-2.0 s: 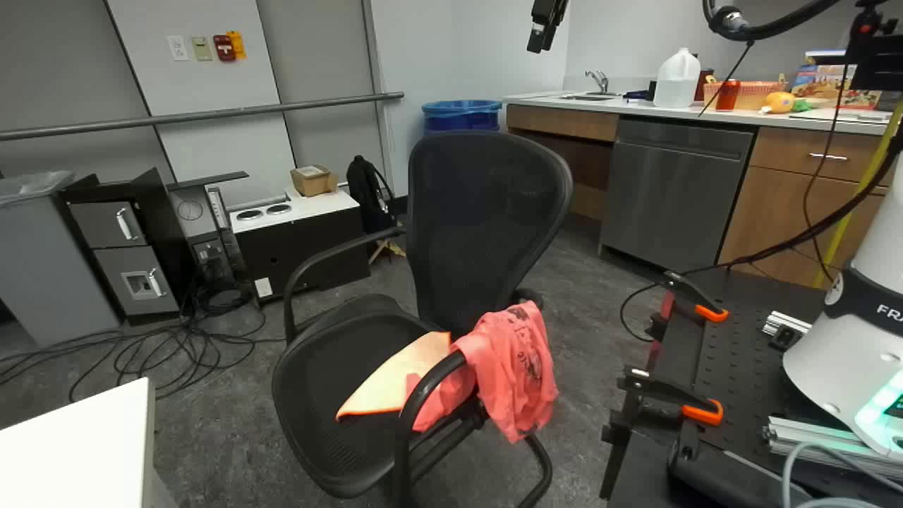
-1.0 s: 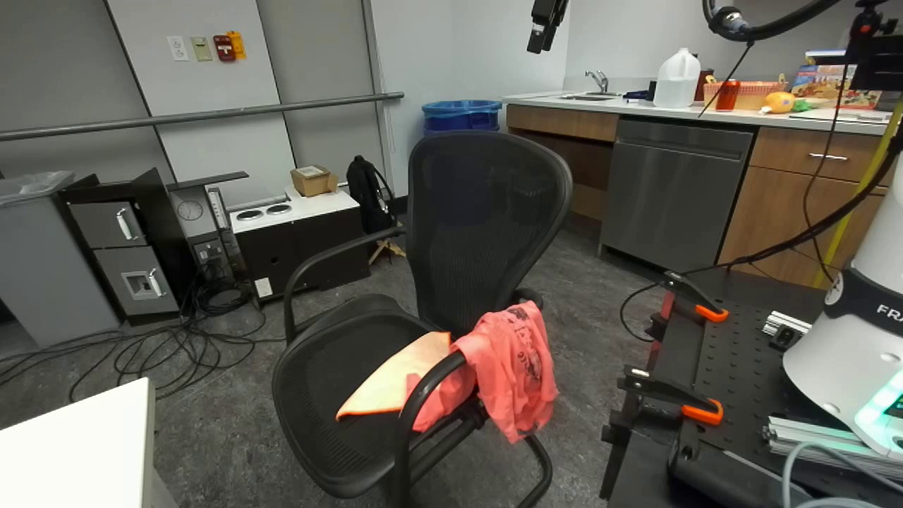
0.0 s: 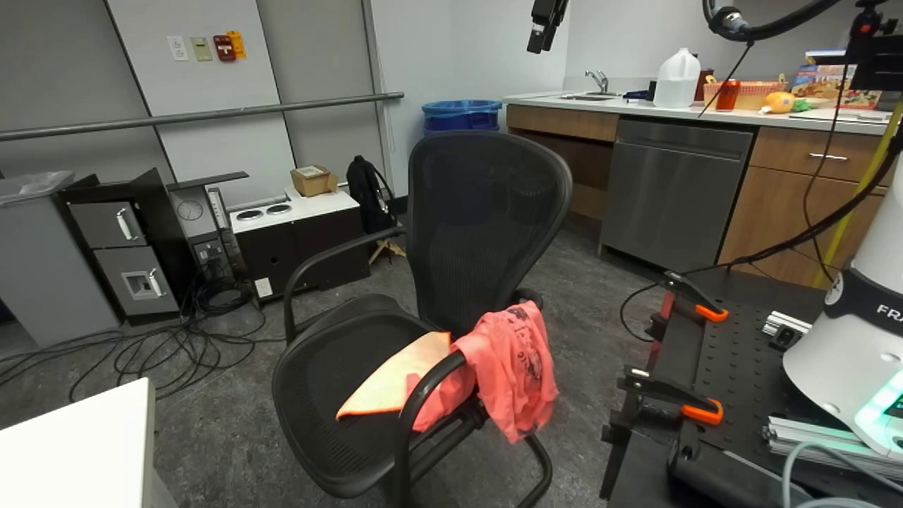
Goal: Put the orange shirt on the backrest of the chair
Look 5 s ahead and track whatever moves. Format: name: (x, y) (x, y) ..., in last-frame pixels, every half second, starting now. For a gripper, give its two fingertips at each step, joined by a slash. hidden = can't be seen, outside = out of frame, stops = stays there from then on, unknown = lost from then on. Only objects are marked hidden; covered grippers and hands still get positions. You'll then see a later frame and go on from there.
gripper: (544, 49)/(534, 53) (525, 104)/(515, 110) (497, 174)/(491, 183) (500, 228)/(498, 239) (504, 234)/(502, 246) (508, 257)/(510, 272) (511, 287)/(519, 309) (505, 306)/(515, 332) (495, 318)/(502, 334) (493, 319)/(495, 325) (480, 308)/(481, 313)

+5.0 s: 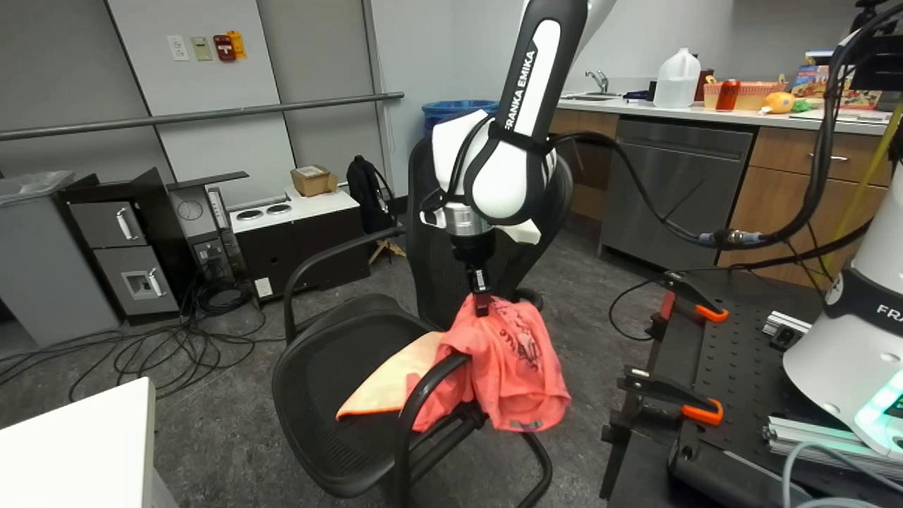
orange shirt: (495, 367) (449, 314) (419, 240) (437, 203) (454, 166) (471, 139) (482, 151) (490, 163) (485, 171) stops
gripper: (480, 308)/(481, 313) (432, 238)/(432, 242) (414, 159)/(413, 164) (420, 83)/(418, 88) (446, 36)/(443, 41) (502, 43)/(499, 48) (544, 73)/(541, 77) (554, 76)/(542, 93) (550, 68)/(533, 93) (522, 63)/(501, 83) (512, 49)/(487, 66)

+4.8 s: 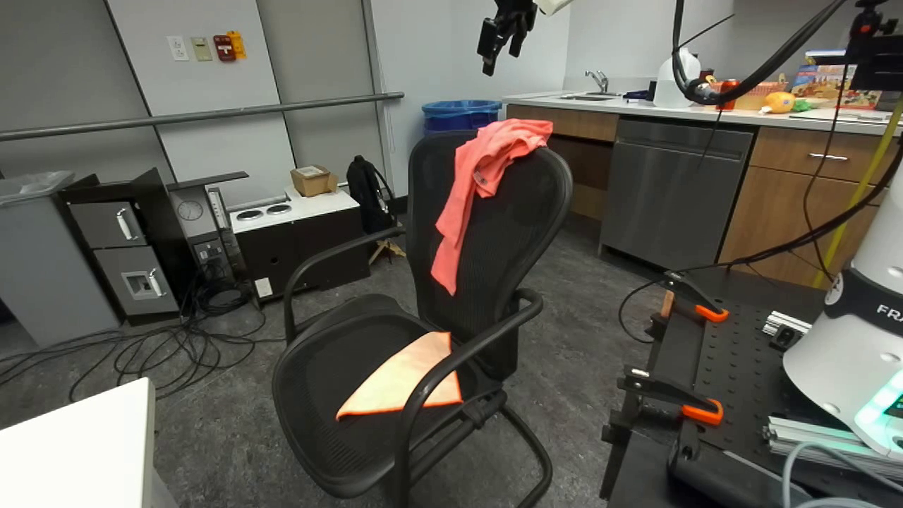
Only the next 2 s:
gripper: (513, 54)/(489, 72) (517, 39)/(490, 55) (524, 31)/(497, 45) stops

